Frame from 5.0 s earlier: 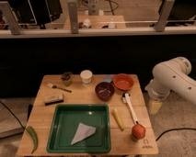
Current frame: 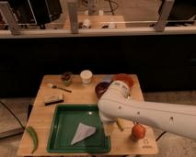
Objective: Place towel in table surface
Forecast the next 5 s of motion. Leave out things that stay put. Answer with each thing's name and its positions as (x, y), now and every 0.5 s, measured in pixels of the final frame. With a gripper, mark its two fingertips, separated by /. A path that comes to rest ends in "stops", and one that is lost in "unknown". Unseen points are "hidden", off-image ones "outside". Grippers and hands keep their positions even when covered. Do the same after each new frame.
robot's right gripper: (106, 134)/(100, 109) (100, 134)/(93, 110) (95, 134)/(88, 111) (91, 135)/(84, 112) (88, 136)/(82, 114) (86, 138)/(80, 116) (85, 138)/(80, 118) (86, 138)/(82, 118) (87, 134)/(84, 121) (87, 135)/(85, 122) (87, 135)/(84, 123)

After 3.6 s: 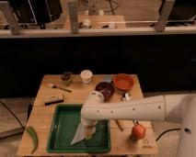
folded white towel: (83, 133) (83, 133) (83, 133) (83, 133) (85, 133) (87, 132) (88, 132) (90, 131) (92, 131) (94, 130) (96, 130)
robot's right gripper: (86, 138)/(81, 118) (87, 133)/(85, 121) (88, 134)/(85, 123) (86, 138)/(82, 123) (84, 146)/(75, 126) (86, 148)/(78, 127) (87, 145)/(81, 128) (83, 140)/(81, 136) (84, 139)/(84, 138) (84, 139)/(84, 138) (86, 137)/(86, 136)

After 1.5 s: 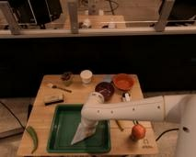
folded white towel: (83, 133) (85, 133) (87, 132) (88, 132) (90, 131) (92, 131) (94, 130) (96, 130) (97, 129) (99, 129) (101, 128)
robot's right gripper: (86, 138)/(82, 123) (84, 146)/(75, 126) (86, 148)/(78, 127) (87, 145)/(81, 128) (83, 140)/(81, 136) (84, 139)/(84, 138) (84, 139)/(84, 138) (86, 137)/(86, 136) (91, 142)/(87, 130) (95, 137)/(92, 127) (98, 130)/(96, 122)

